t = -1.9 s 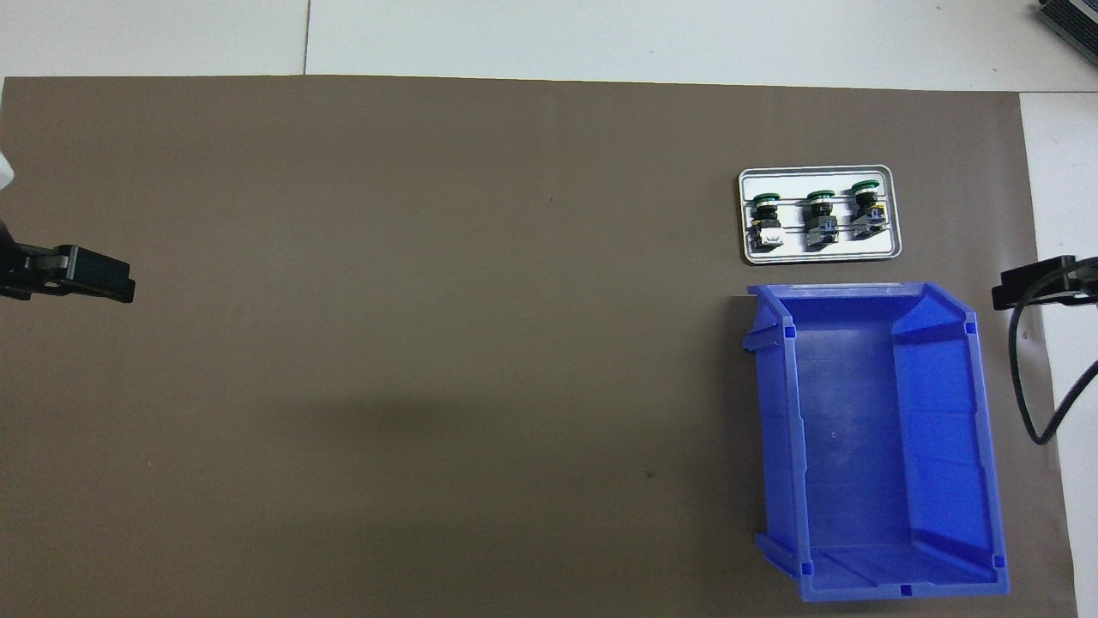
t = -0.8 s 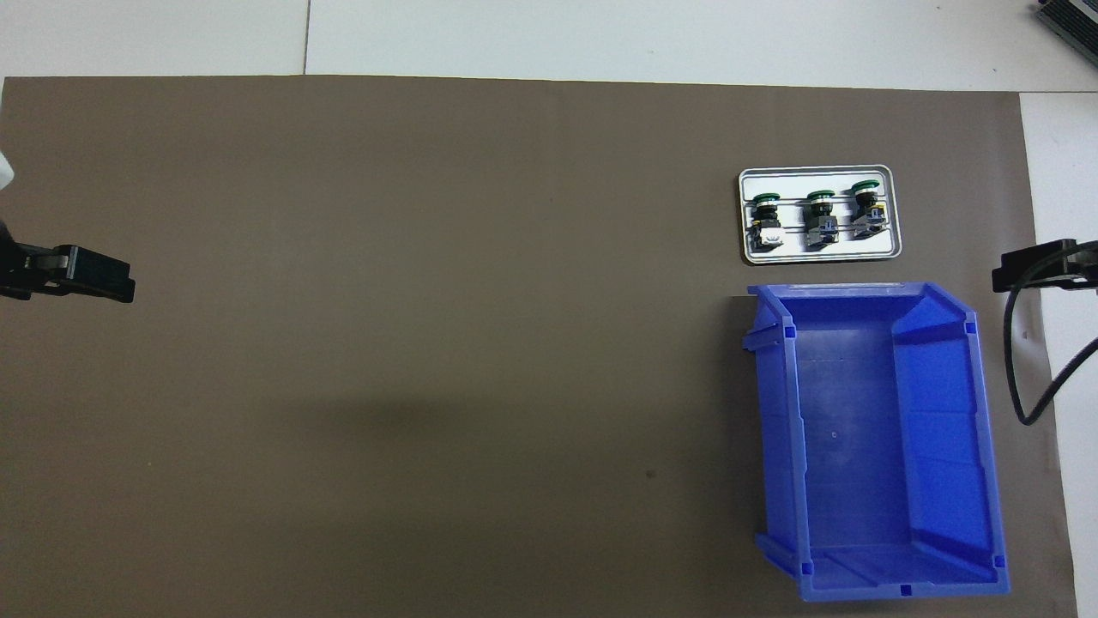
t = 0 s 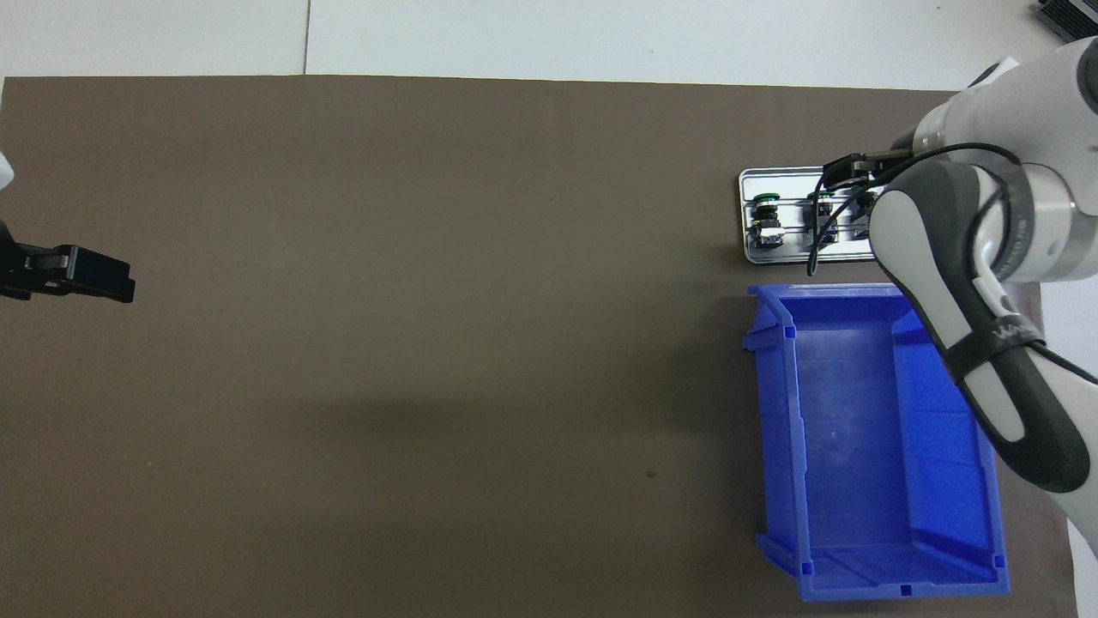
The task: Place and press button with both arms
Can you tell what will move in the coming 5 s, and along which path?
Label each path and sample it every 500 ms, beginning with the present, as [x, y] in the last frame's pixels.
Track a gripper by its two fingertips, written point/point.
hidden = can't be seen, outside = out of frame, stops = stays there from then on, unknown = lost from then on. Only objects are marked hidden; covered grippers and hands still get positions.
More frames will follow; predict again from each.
robot's right gripper: [896, 181]/[828, 184] [845, 206]/[787, 212] [854, 213]/[798, 219] [838, 217]/[800, 222] [830, 207]/[811, 207] [840, 163]/[824, 148] [705, 183]/[696, 160] [563, 269]/[559, 246] [503, 331]/[500, 310] [500, 350]/[498, 330] [506, 356]/[498, 307]

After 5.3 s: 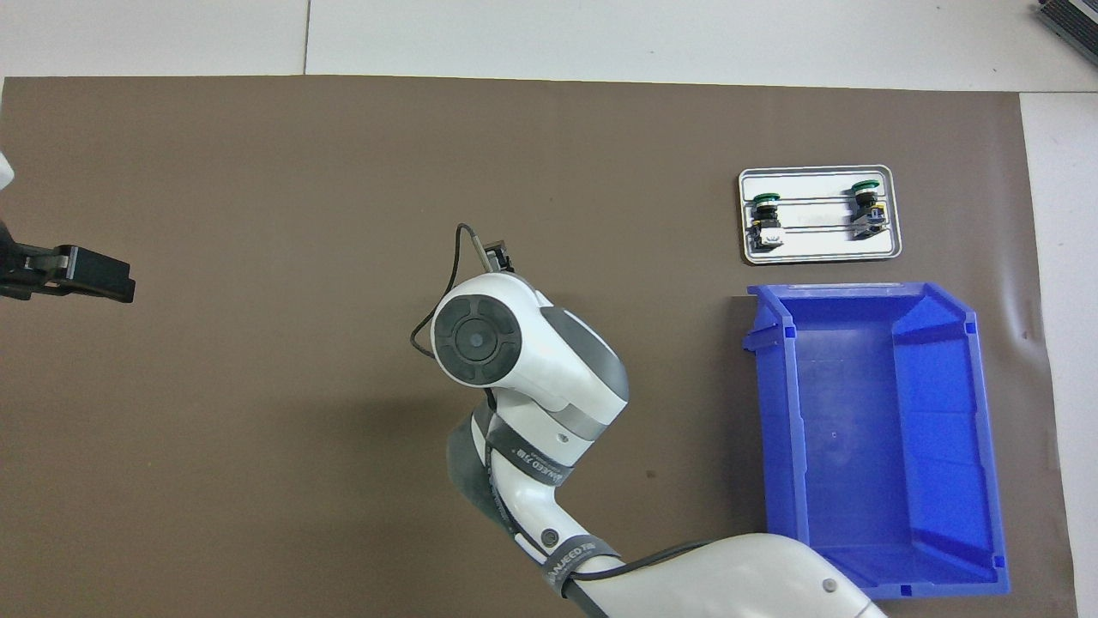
green push button: hidden [494, 342] [494, 342] [494, 342] hidden hidden hidden hidden hidden hidden [364, 288]
robot's left gripper: [122, 290]/[24, 288] [140, 287]/[43, 280] [242, 304]/[167, 256] [406, 349]/[364, 284] [502, 371]/[479, 305] [528, 364]/[509, 304] [530, 363]/[511, 306] [521, 350]/[511, 320] [500, 332]/[491, 307] [436, 323]/[423, 300] [377, 297]/[364, 276]
robot's right gripper: [525, 326]/[507, 265] [658, 252]/[621, 189] [837, 209]/[777, 162] [995, 246]/[910, 218] outside/[998, 285] [1067, 309]/[970, 298] stops

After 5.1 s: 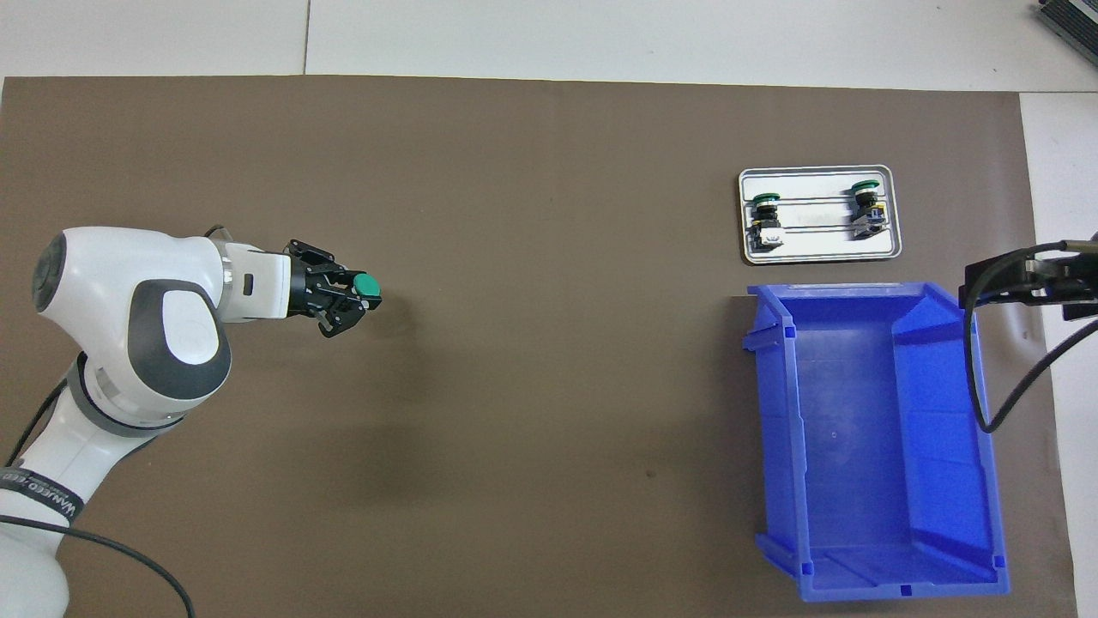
green push button: [364, 288] [360, 285] [383, 294] [404, 321] [414, 341] stops
robot's left gripper: [376, 297]/[363, 276] [373, 290]/[358, 272] [392, 294]/[376, 275] [424, 325]/[410, 305] [426, 343]/[404, 312] [406, 336]/[376, 301] [414, 337]/[381, 304] [409, 331]/[376, 299] [378, 307]/[346, 275] [353, 284]/[322, 254] [336, 285]/[302, 261]

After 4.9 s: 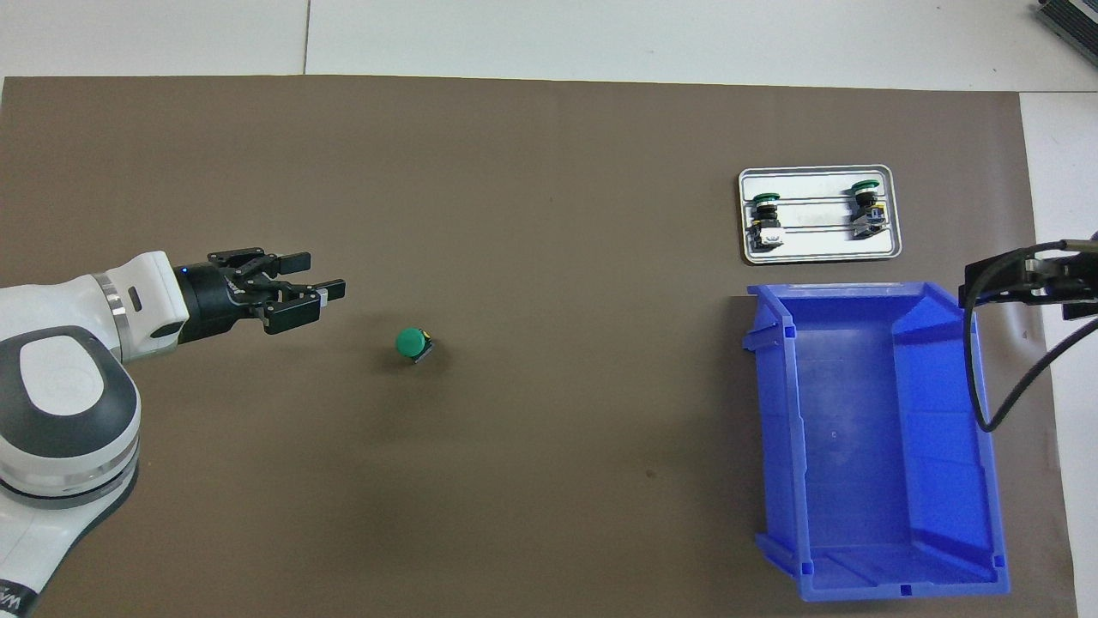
robot's left gripper: [339, 282]/[307, 257] [337, 294]/[309, 280] [362, 306]/[361, 305] [390, 329]/[389, 329] [401, 340]/[400, 340] [406, 338]/[405, 338] [405, 339]/[404, 339] [398, 334]/[398, 334] [298, 319]/[284, 316] [240, 285]/[158, 276] [157, 273]/[57, 265]
robot's right gripper: [1065, 308]/[967, 298] [1065, 308]/[967, 298] [1065, 309]/[967, 298] [1065, 309]/[967, 298] [1065, 309]/[967, 298] [1065, 309]/[967, 298] [1065, 309]/[967, 298] [1059, 308]/[961, 298] [996, 284]/[904, 280] [701, 276]/[620, 267] [497, 313]/[424, 303]

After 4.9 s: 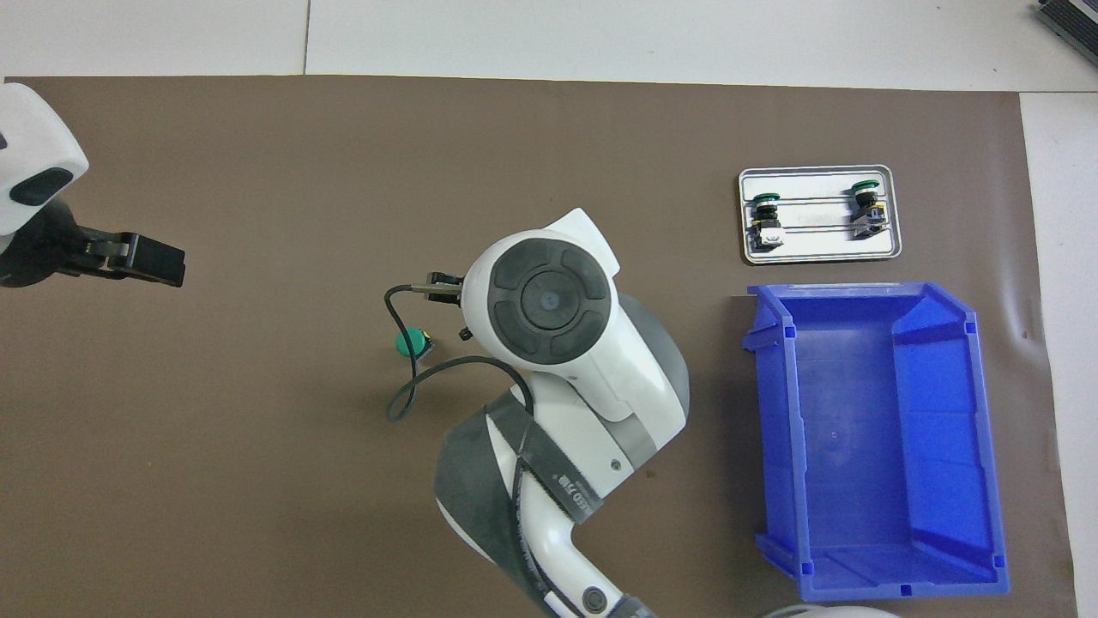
green push button: [414, 345] hidden hidden hidden hidden hidden hidden hidden hidden [755, 222] [833, 309]
robot's left gripper: [172, 273]/[74, 264] [143, 279]/[43, 273] [147, 283]/[48, 277] [143, 282]/[46, 279] [145, 283]/[48, 280] [144, 290]/[47, 289] stops
robot's right gripper: [533, 304]/[458, 292] [459, 314]/[391, 312] [447, 316]/[381, 316] [449, 330]/[386, 331] [447, 332]/[386, 334] [444, 334]/[394, 336] [431, 335]/[409, 335] [450, 302]/[429, 301] [590, 178]/[566, 177] [816, 179]/[790, 182] [876, 297]/[853, 297]

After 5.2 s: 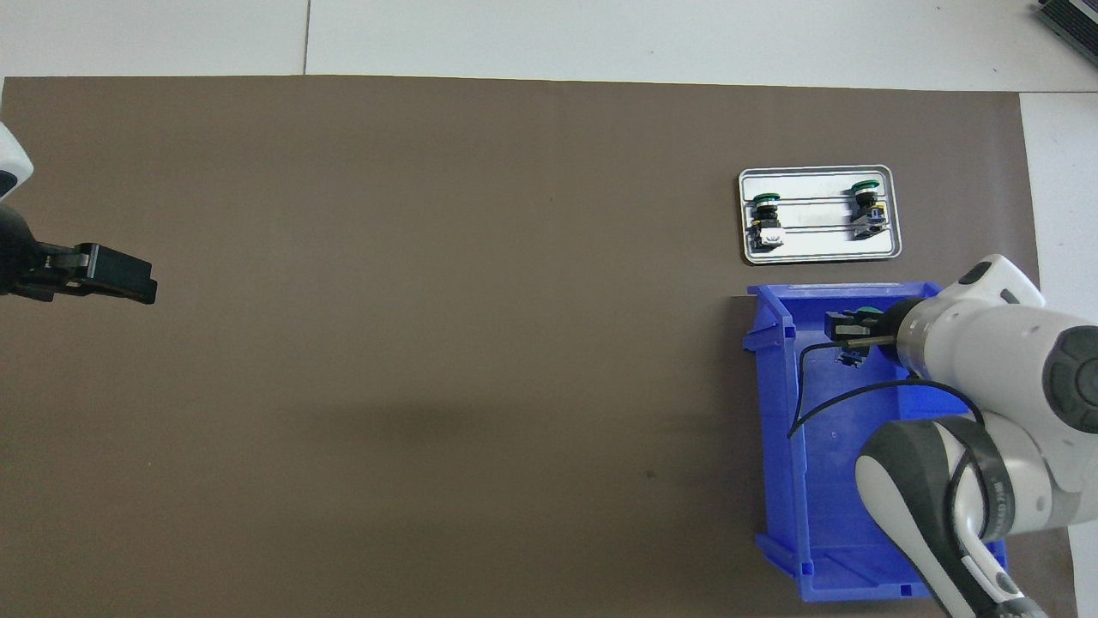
green push button: [858, 336] [850, 361] [847, 376] [843, 390] stops
robot's right gripper: [864, 317]/[842, 318] [854, 346]/[833, 346] [854, 358]/[837, 358] [873, 360]/[816, 358] [914, 323]/[843, 318] [974, 307]/[893, 292] [1059, 305]/[970, 282] [1096, 301]/[1005, 293] [1093, 299]/[996, 295] stops

